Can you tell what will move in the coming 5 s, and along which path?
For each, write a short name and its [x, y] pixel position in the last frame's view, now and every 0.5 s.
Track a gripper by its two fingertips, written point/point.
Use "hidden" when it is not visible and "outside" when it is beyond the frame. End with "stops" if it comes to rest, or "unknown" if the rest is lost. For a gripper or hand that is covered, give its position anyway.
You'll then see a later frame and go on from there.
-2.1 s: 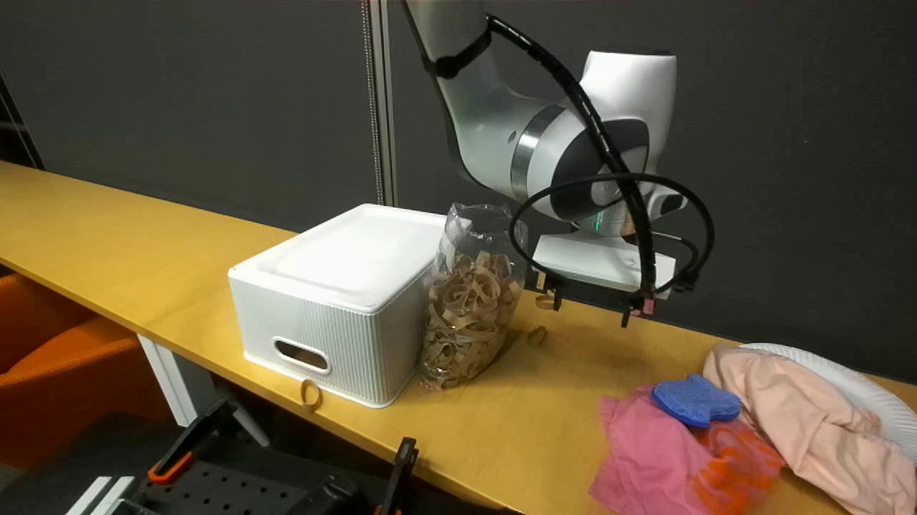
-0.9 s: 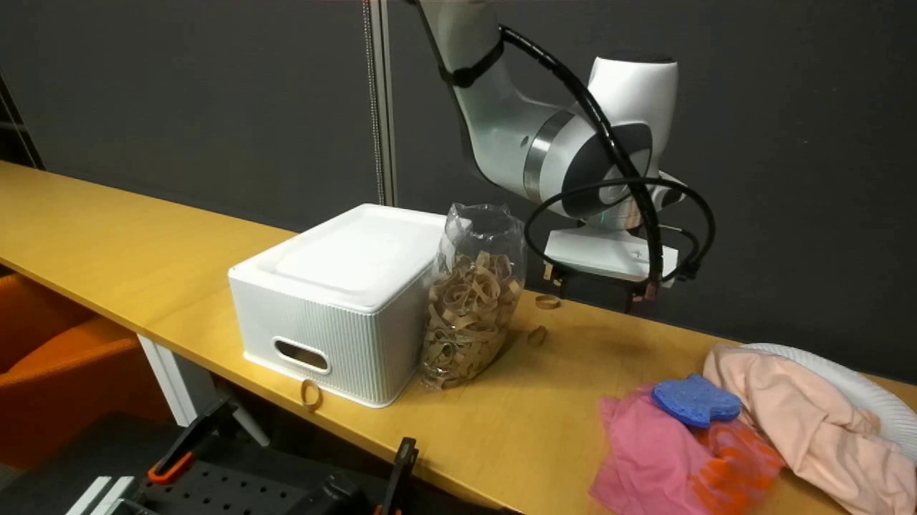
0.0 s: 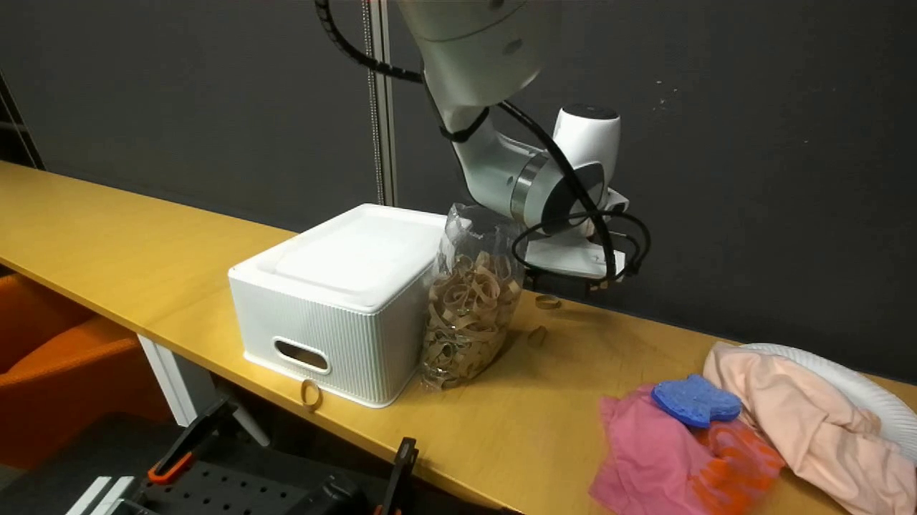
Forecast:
tan rubber band: [547, 302] [547, 302] [548, 302] [550, 302] [550, 302] [561, 290] [565, 247] [556, 207] [531, 225] [506, 243] [484, 260]
gripper: [585, 296]/[537, 290] [581, 306]/[536, 300] [581, 303]/[537, 298] [566, 305]/[546, 303] [554, 304]/[554, 304] [573, 293]/[572, 293] [579, 247]/[578, 247] [570, 199]/[569, 199] [519, 185]/[519, 185] [504, 208]/[503, 208] [509, 216]/[486, 217]

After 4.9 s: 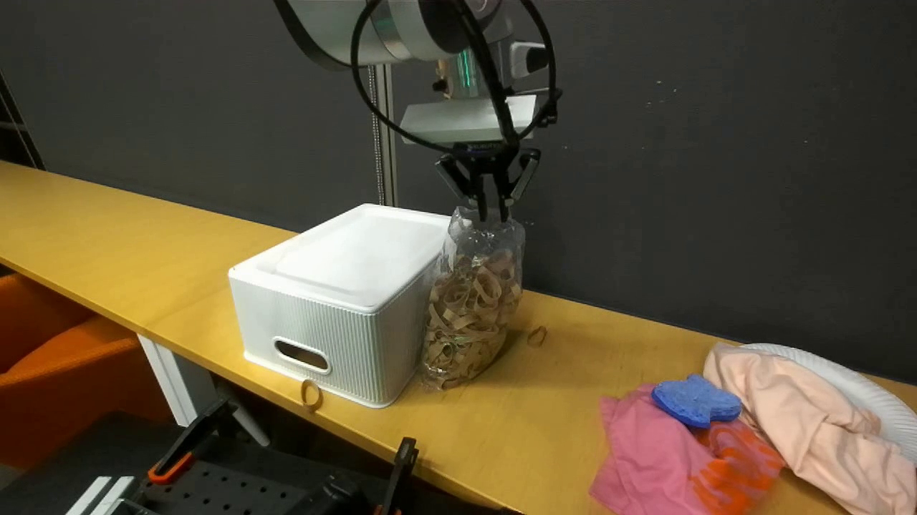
gripper: [505, 218]/[487, 218] [578, 205]/[522, 206] [615, 258]/[549, 252] [597, 297]/[539, 284] [609, 305]/[553, 286] [631, 302]/[573, 280] [600, 309]/[549, 288] [577, 327]/[530, 305] [570, 335]/[525, 313] [554, 338]/[524, 323] [543, 337]/[539, 335]

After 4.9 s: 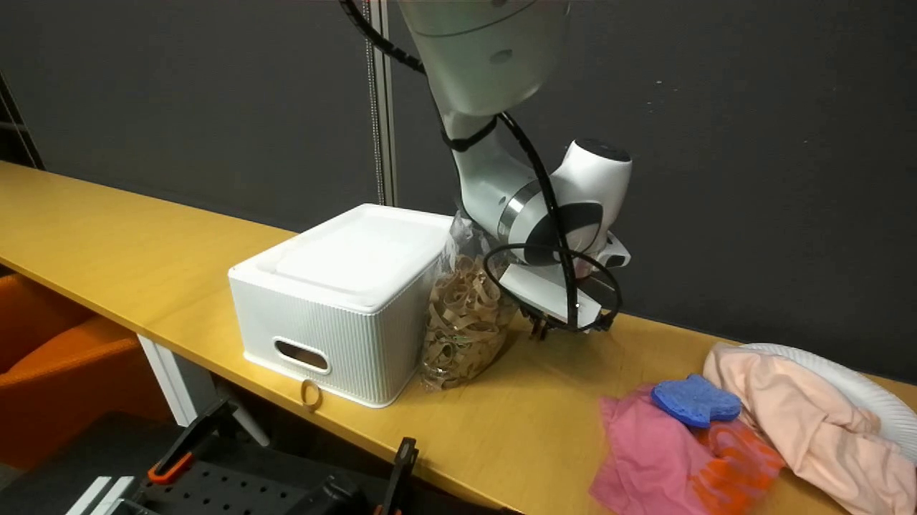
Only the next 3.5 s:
tan rubber band: [536, 338] [562, 324] [592, 245] [521, 167] [486, 205] [477, 239] [476, 262] [476, 265]
gripper: [544, 338]/[535, 334] [571, 323]/[569, 322] [601, 237]/[600, 237] [531, 156]/[530, 156] [489, 197]/[487, 197] [488, 226]/[481, 225] [507, 210]/[469, 202] [500, 165]/[440, 156]

